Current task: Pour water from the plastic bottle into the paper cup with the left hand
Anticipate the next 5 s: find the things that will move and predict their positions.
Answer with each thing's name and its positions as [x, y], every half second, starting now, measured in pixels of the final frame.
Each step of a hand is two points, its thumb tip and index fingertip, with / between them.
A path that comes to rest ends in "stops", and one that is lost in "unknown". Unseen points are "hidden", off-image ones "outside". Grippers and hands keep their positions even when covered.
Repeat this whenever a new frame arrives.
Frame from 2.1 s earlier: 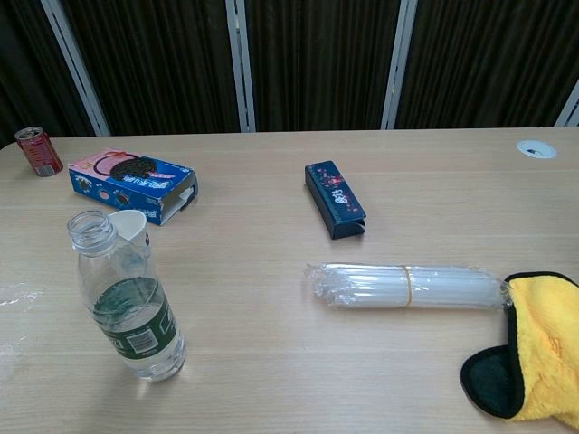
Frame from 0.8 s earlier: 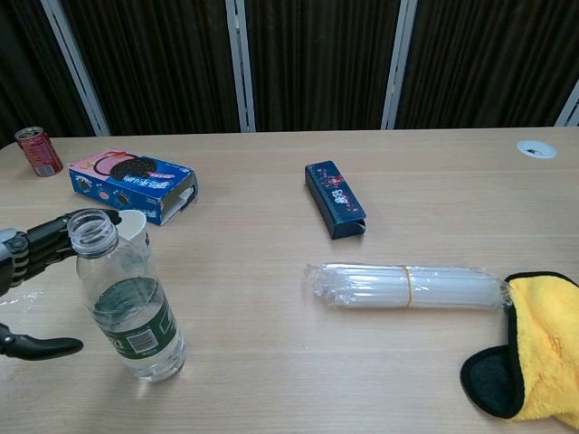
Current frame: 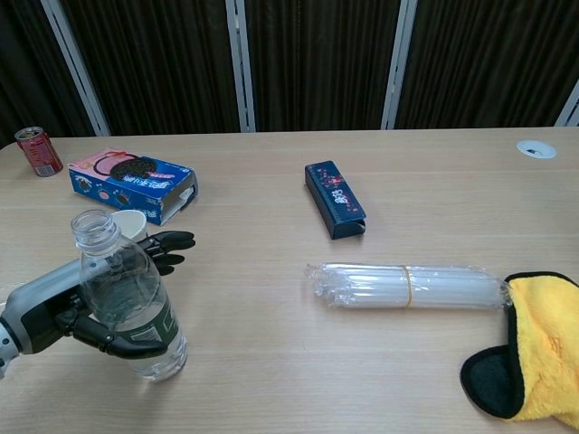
clear plastic water bottle with green label: [133, 302] [148, 295] [113, 231] [23, 126] [1, 151] [13, 182] [24, 190] [30, 193] [31, 192] stops
left robot hand: [166, 348]/[194, 237] [187, 324]/[195, 291] [155, 258]/[165, 234] [48, 147]/[61, 122] [10, 179]/[21, 154] [41, 207]/[46, 167] [51, 216]/[57, 167] [53, 221]/[65, 172] [50, 221]/[69, 174] [46, 217]/[69, 171] [43, 215]/[70, 170]

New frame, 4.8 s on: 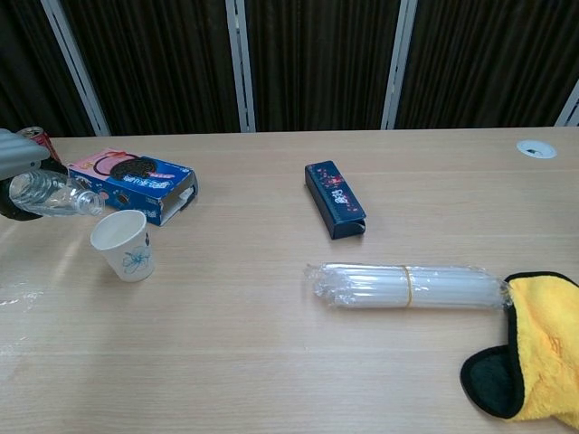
clear plastic water bottle with green label: [30, 188] [33, 188] [33, 187] [36, 184] [27, 171] [38, 122] [122, 163] [176, 228] [190, 257] [179, 261] [176, 261]
left robot hand: [42, 216]/[68, 170] [43, 214]/[72, 169] [43, 213]/[72, 168] [48, 212]/[74, 165] [51, 196]/[59, 147] [74, 149]/[82, 119] [161, 194]/[173, 169] [211, 256]/[219, 234] [223, 284]/[232, 268] [207, 294]/[232, 236] [168, 281]/[201, 191]

